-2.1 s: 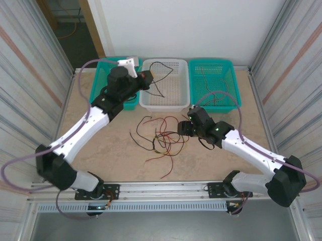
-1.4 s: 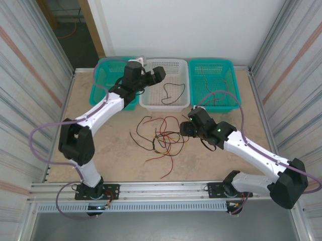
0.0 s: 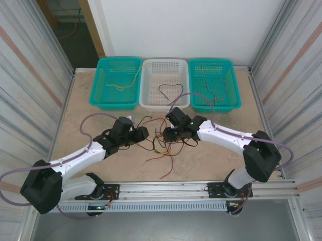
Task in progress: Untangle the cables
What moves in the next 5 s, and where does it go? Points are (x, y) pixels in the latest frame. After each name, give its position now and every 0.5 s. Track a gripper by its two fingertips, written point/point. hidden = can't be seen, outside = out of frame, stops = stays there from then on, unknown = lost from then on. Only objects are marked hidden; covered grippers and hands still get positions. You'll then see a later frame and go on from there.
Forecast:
red cable: (160, 139) (160, 138) (160, 137) (160, 128) (179, 117) (198, 106) (214, 97) (215, 95) (217, 94) stops
robot's left gripper: (140, 135)/(148, 133) (141, 133)/(148, 130) (152, 131)/(159, 129) (158, 130)/(165, 129) (155, 128)/(162, 127) (138, 124)/(146, 122) (127, 128)/(136, 124) (128, 136)/(136, 132) (129, 134)/(136, 131) (126, 136)/(134, 132) (127, 138)/(134, 135)
robot's right gripper: (166, 136)/(172, 135) (168, 138)/(169, 138) (167, 132)/(168, 132) (171, 122)/(171, 122) (199, 92)/(199, 92) (230, 73)/(230, 74) (216, 76)/(223, 79) (179, 109)/(186, 109) (159, 134)/(166, 132) (151, 124)/(159, 123) (151, 122)/(159, 122)

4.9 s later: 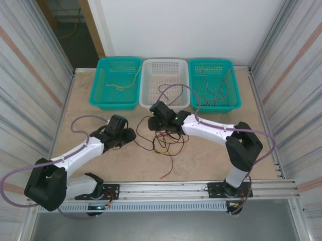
black cable: (142, 135) (142, 135) (142, 135) (142, 131) (142, 124) (140, 121) (141, 113) (140, 108) (139, 103) (137, 97) (136, 90)
robot's left gripper: (127, 138)/(134, 135) (125, 139)/(131, 136) (122, 136)/(129, 132) (124, 136)/(133, 131) (134, 127)/(140, 124) (138, 116)/(140, 116) (133, 108)/(133, 108) (130, 103)/(130, 103) (129, 103)/(130, 103) (119, 104)/(119, 104) (122, 89)/(122, 89)
robot's right gripper: (152, 123)/(159, 122) (148, 119)/(155, 119) (153, 119)/(153, 119) (149, 119)/(149, 119) (149, 109)/(149, 109) (148, 111)/(148, 111) (149, 117)/(161, 113) (153, 118)/(164, 117) (153, 118)/(158, 118) (164, 119)/(164, 119) (175, 120)/(185, 120)

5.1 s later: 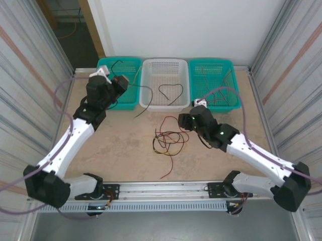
black cable: (136, 88) (154, 75) (162, 84) stops
black cable: (168, 143) (168, 143) (168, 143) (168, 143) (168, 143) (168, 143) (168, 143) (168, 143) (167, 141) (167, 136) (167, 129)
robot's left gripper: (126, 79)/(126, 79) (143, 54)/(143, 53) (150, 72)/(157, 67) (135, 98)/(145, 96) (128, 121)/(138, 119) (142, 128)/(151, 128) (166, 124)/(175, 127) (167, 128)/(174, 134) (169, 132)/(170, 133) (169, 121)/(169, 121) (165, 118)/(166, 119)
robot's right gripper: (181, 116)/(192, 116) (191, 119)/(201, 120) (192, 119)/(203, 120) (179, 128)/(189, 128) (167, 131)/(176, 130) (175, 132)/(183, 132) (187, 128)/(195, 130) (195, 126)/(203, 129) (195, 126)/(204, 129) (188, 125)/(196, 126) (173, 128)/(182, 126)

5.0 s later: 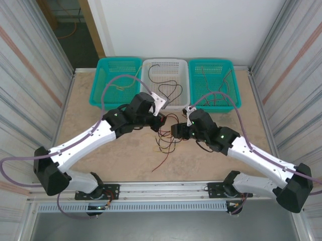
black cable: (167, 129) (162, 124) (158, 119) (154, 113) (155, 110) (157, 106) (160, 96) (160, 76) (159, 72) (160, 83) (161, 91)
robot's left gripper: (165, 118)/(166, 119) (152, 109)/(152, 109) (141, 103)/(141, 103) (143, 103)/(144, 103) (145, 103)/(145, 104) (144, 102)/(144, 102) (147, 92)/(147, 92) (145, 54)/(145, 54) (152, 61)/(157, 59) (146, 74)/(152, 72) (157, 132)/(160, 133)
robot's right gripper: (173, 128)/(182, 126) (174, 133)/(181, 132) (177, 132)/(185, 131) (171, 113)/(179, 111) (164, 112)/(170, 110) (168, 107)/(170, 107) (170, 116)/(176, 116) (190, 120)/(199, 120) (193, 120)/(202, 121) (193, 120)/(202, 121) (189, 122)/(198, 124)

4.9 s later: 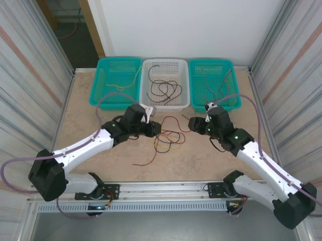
yellow cable: (165, 142) (165, 142) (165, 142) (164, 141) (163, 137) (161, 133) (157, 129) (156, 124) (150, 124) (143, 124) (140, 122)
robot's left gripper: (157, 127)/(161, 128) (160, 133)/(163, 134) (146, 131)/(151, 131) (148, 144)/(153, 141) (152, 141)/(153, 141) (150, 123)/(151, 123) (137, 115)/(138, 116) (134, 115)/(134, 115) (127, 122)/(127, 122) (125, 116)/(125, 116) (123, 112)/(123, 112)
robot's right gripper: (191, 121)/(200, 122) (176, 133)/(185, 133) (166, 134)/(175, 132) (167, 131)/(175, 129) (167, 131)/(176, 129) (158, 131)/(168, 129) (170, 135)/(177, 134) (180, 115)/(180, 115) (178, 104)/(189, 105) (166, 125)/(177, 126) (158, 123)/(168, 125)

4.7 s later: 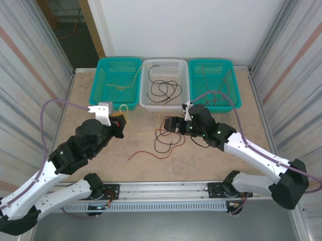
yellow cable: (141, 123) (140, 121) (138, 120) (158, 101) (162, 91) (150, 93) (138, 96) (130, 90) (122, 82) (115, 74) (119, 76)
robot's left gripper: (124, 114)/(124, 114) (123, 112)/(123, 112) (120, 111)/(121, 111) (120, 111)/(120, 111) (140, 125)/(141, 125) (156, 135)/(156, 135) (126, 108)/(126, 108) (86, 75)/(86, 75) (90, 73)/(91, 73) (102, 87)/(102, 87) (109, 94)/(113, 90)
robot's right gripper: (165, 123)/(176, 125) (158, 123)/(166, 125) (156, 125)/(159, 125) (171, 106)/(171, 106) (216, 61)/(216, 61) (221, 61)/(221, 61) (215, 70)/(221, 76) (191, 98)/(198, 101) (190, 109)/(198, 111) (188, 111)/(197, 113) (187, 114)/(195, 116)

